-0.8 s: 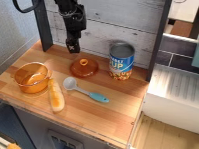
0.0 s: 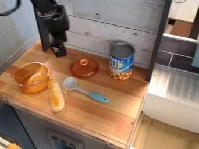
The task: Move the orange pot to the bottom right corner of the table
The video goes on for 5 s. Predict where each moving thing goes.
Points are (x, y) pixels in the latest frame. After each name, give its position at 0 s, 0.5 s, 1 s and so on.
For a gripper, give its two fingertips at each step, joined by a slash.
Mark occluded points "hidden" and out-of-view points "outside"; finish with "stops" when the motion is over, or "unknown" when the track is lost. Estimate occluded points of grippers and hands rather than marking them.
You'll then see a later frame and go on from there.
orange transparent pot: (32, 78) (32, 78) (32, 78) (33, 77) (34, 75) (33, 72) (38, 64) (52, 65) (80, 82) (102, 101) (113, 107)
gray spoon with blue handle: (85, 90) (85, 90) (85, 90) (85, 90) (85, 90) (85, 90) (85, 90) (85, 90) (85, 90) (85, 90) (86, 99)
black robot gripper: (61, 57)/(63, 50) (43, 70)/(47, 62) (26, 84)/(32, 75) (22, 89)/(28, 81) (28, 89)/(31, 83) (30, 87)/(32, 83) (35, 80)/(37, 77) (48, 84)/(50, 80) (72, 101)/(74, 97) (95, 118)/(97, 114) (106, 126)/(108, 121)

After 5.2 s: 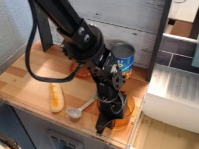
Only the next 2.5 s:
black robot gripper: (109, 128)/(111, 123) (106, 131)/(110, 119) (101, 126)/(106, 112) (94, 106)/(100, 93) (91, 102)/(96, 89) (90, 101)/(95, 88)

